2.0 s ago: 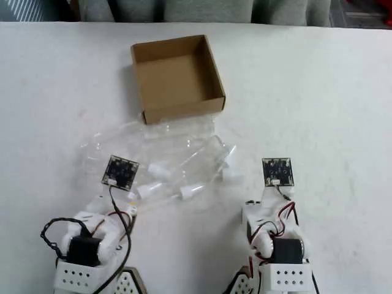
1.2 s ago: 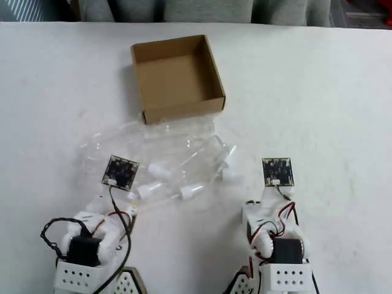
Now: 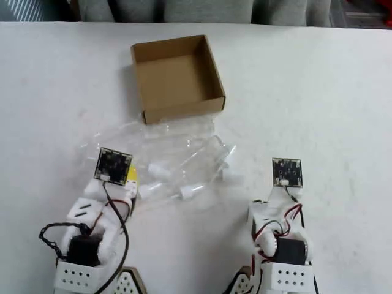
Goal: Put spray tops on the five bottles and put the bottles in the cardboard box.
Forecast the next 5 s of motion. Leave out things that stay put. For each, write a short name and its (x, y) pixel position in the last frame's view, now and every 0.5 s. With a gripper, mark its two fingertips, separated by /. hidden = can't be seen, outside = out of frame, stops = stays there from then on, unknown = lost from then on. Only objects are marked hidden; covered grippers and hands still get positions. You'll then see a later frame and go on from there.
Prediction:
clear plastic bottle: (111, 137) (111, 137) (111, 137) (111, 137) (111, 136) (110, 134) (110, 132) (111, 131) (109, 131) (104, 132) (100, 132)
left gripper: (123, 162)/(131, 164) (99, 142)/(109, 143) (97, 133)/(107, 133) (104, 139)/(113, 135) (101, 140)/(109, 134) (95, 140)/(103, 133) (99, 142)/(121, 117) (103, 144)/(136, 109) (100, 146)/(133, 112) (95, 147)/(125, 112) (90, 149)/(117, 113)

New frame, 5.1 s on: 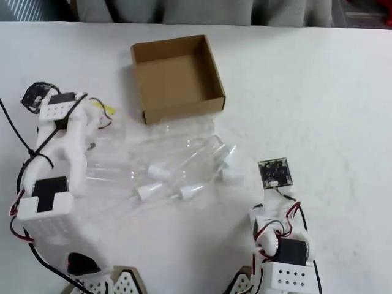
clear plastic bottle: (99, 132) (101, 132) (102, 132) (104, 132) (107, 133) (112, 134) stops
left gripper: (89, 149)/(116, 113) (88, 144)/(111, 115) (87, 139)/(105, 118) (88, 132)/(104, 120) (94, 121)/(119, 118) (96, 123)/(136, 115) (95, 124)/(129, 117) (95, 131)/(128, 126) (93, 131)/(126, 125) (91, 135)/(125, 126) (92, 132)/(124, 119)

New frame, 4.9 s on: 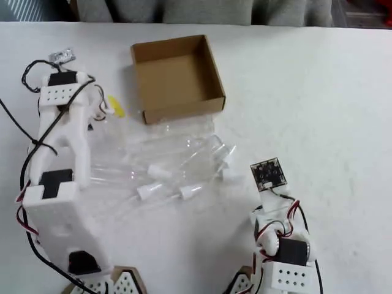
clear plastic bottle: (111, 135) (111, 135) (111, 135) (111, 135) (111, 134) (111, 134) (108, 137) (103, 136) (97, 131) (95, 127) (95, 127)
left gripper: (91, 130)/(123, 118) (95, 135)/(127, 123) (97, 132)/(128, 123) (98, 129)/(127, 123) (98, 127)/(126, 123) (98, 125)/(125, 124) (97, 121)/(124, 121) (94, 119)/(122, 117) (88, 117)/(117, 113) (85, 112)/(114, 109) (85, 111)/(114, 108)
right gripper: (274, 204)/(281, 202) (274, 204)/(281, 202) (274, 204)/(281, 202) (274, 204)/(281, 201) (274, 204)/(281, 201) (274, 203)/(281, 201) (276, 202)/(282, 200) (272, 194)/(279, 191) (253, 176)/(259, 173) (237, 176)/(242, 171) (231, 181)/(234, 173)

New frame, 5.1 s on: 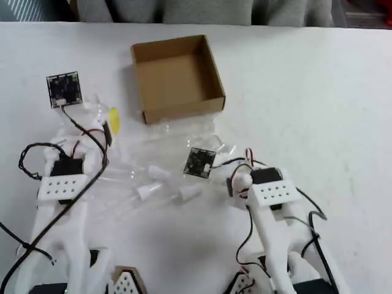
white spray top: hidden hidden (230, 178) (231, 178) (235, 177) (266, 174) (326, 183) (327, 180) (334, 175) (332, 173) (322, 171)
white spray top: (226, 157) (227, 157) (227, 159) (227, 160) (228, 162) (231, 164) (236, 164) stops
right gripper: (230, 182)/(232, 173) (232, 180)/(235, 166) (238, 184)/(240, 167) (235, 185)/(236, 170) (239, 183)/(238, 172) (270, 179)/(268, 168) (329, 189)/(328, 177) (329, 184)/(330, 176) (332, 172)/(341, 178) (332, 167)/(336, 178) (324, 164)/(328, 175)

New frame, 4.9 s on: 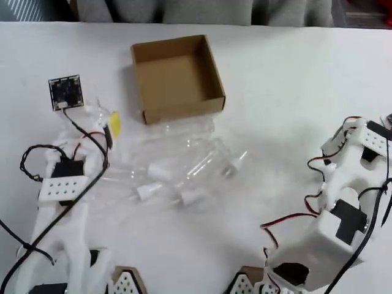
clear plastic bottle: (96, 129) (96, 129) (96, 129) (96, 127) (103, 122) (152, 150) (163, 162) (165, 167) stops
white spray top: (323, 171) (320, 169) (320, 166) (320, 163) hidden (347, 66) (260, 59) (203, 62) (197, 71) (186, 83) (179, 94)
left gripper: (86, 114)/(116, 111) (86, 114)/(116, 111) (86, 114)/(116, 111) (85, 111)/(115, 107) (91, 103)/(124, 98) (148, 123)/(186, 130) (162, 137)/(195, 148) (165, 143)/(196, 155) stops
right gripper: (325, 164)/(329, 175) (321, 163)/(325, 174) (320, 160)/(326, 171) (327, 151)/(337, 160) (355, 113)/(373, 120) (331, 62)/(361, 64) (243, 54)/(273, 52) (187, 58)/(216, 53) (181, 67)/(210, 61) (170, 81)/(197, 73) (164, 93)/(189, 84)

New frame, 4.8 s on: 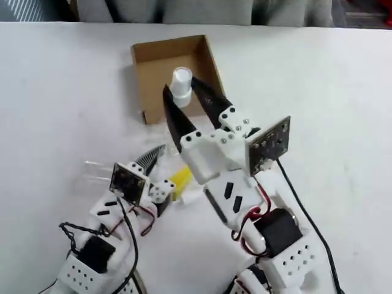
white spray top: (181, 87) (176, 105) (176, 113) (175, 122) (172, 137) (175, 138) stops
right gripper: (166, 85)/(192, 77) (162, 105)/(184, 96) (163, 113)/(183, 106) (163, 123)/(183, 116) (159, 138)/(179, 129) (162, 138)/(183, 131) (164, 140)/(186, 132) (165, 141)/(188, 134) (164, 143)/(188, 133) (163, 145)/(188, 131) (169, 151)/(195, 136)

